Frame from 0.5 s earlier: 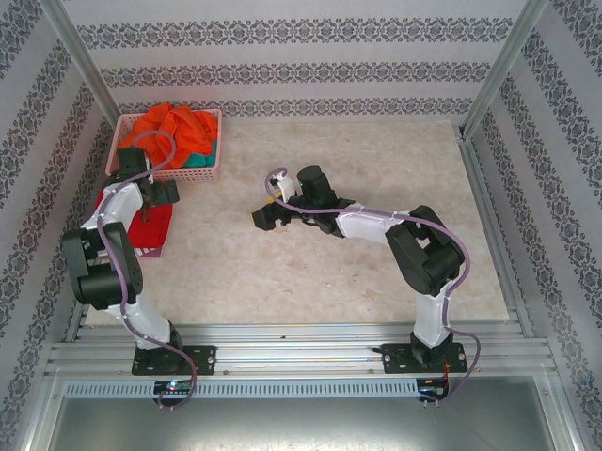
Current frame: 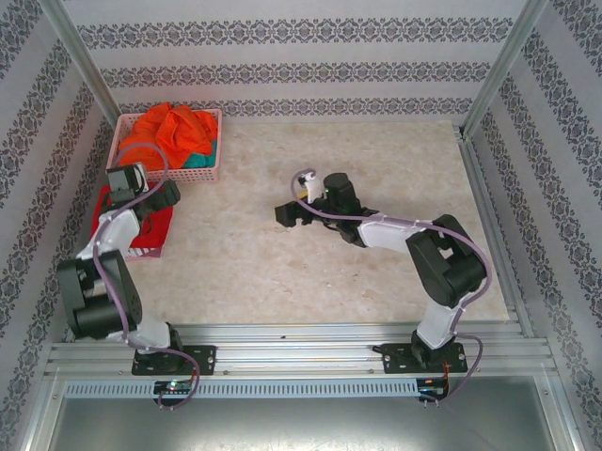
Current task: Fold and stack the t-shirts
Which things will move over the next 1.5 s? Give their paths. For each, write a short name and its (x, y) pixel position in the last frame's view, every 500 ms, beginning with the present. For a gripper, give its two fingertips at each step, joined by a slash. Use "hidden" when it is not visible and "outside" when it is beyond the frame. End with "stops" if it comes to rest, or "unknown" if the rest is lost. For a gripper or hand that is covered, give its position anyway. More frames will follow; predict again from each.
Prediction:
robot's left gripper: (141, 202)/(171, 191) (174, 216)/(205, 213) (174, 219)/(206, 218) (175, 214)/(206, 212)
robot's right gripper: (275, 209)/(294, 199) (345, 187)/(375, 181) (403, 199)/(435, 203) (396, 202)/(428, 205)

